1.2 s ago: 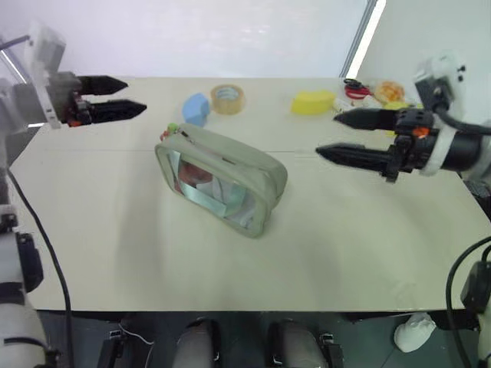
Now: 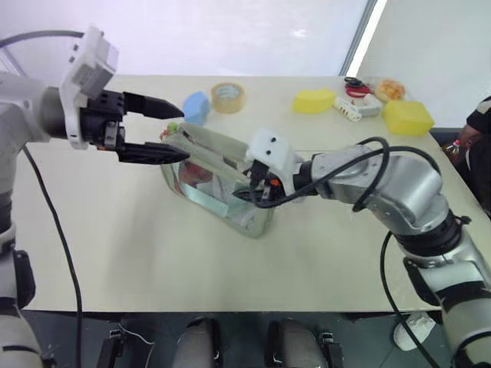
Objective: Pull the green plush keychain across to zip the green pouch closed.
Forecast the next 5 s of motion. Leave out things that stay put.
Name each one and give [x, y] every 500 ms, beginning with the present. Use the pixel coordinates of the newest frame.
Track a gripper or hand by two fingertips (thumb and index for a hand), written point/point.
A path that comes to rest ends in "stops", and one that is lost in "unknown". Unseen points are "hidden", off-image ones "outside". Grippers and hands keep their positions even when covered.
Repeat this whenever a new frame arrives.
green zippered pouch: [224, 179] [224, 166] [226, 160] [228, 160] [229, 162] [230, 162] [233, 161] [234, 160] [232, 161] stops
green plush keychain: [172, 130] [159, 131] [166, 128] [169, 127] [171, 129] [172, 128] [173, 115] [188, 107] [219, 123] stops
left gripper: [184, 114]/[190, 156] [185, 115]/[193, 154] [187, 113]/[196, 151] [136, 108]/[152, 136] [141, 115]/[159, 137] [160, 123]/[172, 137] [167, 111]/[170, 118] [180, 91]/[186, 103] [198, 98]/[211, 125] [169, 119]/[180, 146] [180, 144]/[186, 152]
right gripper: [242, 173]/[232, 193] [249, 164]/[242, 174] [260, 151]/[256, 174] [270, 149]/[264, 174] [272, 154]/[265, 170] [271, 157]/[264, 165] [274, 153]/[268, 160] [276, 148]/[272, 155] [273, 147]/[268, 154] [271, 147]/[266, 154] [274, 144]/[268, 156]
human hand: [459, 141]/[462, 149] [472, 154]/[477, 165] outside [484, 159]/[487, 169] [471, 150]/[474, 160] [461, 143]/[463, 153] outside outside [457, 151]/[456, 163] [467, 161]/[472, 173] outside

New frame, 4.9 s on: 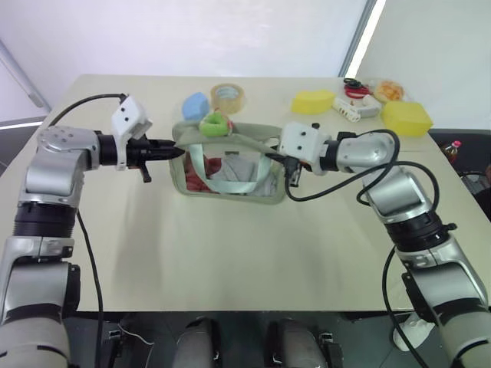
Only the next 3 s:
green zippered pouch: [229, 161] [233, 163] [237, 163] [239, 162] [242, 162] [244, 165] [242, 166]
green plush keychain: [216, 125] [217, 126] [219, 127] [253, 112] [296, 107] [329, 158] [315, 176]
left gripper: [180, 144]/[186, 152] [181, 145]/[186, 153] [184, 145]/[189, 153] [186, 146]/[190, 153] [188, 147]/[192, 154] stops
right gripper: [270, 148]/[265, 155] [289, 129]/[283, 159] [221, 116]/[216, 150] [251, 106]/[246, 128] [293, 106]/[289, 115] [326, 158]/[322, 163] [314, 176]/[309, 181]
human hand: outside [468, 152]/[470, 165] [460, 147]/[463, 159] outside outside [476, 165]/[481, 176] [447, 153]/[455, 166]

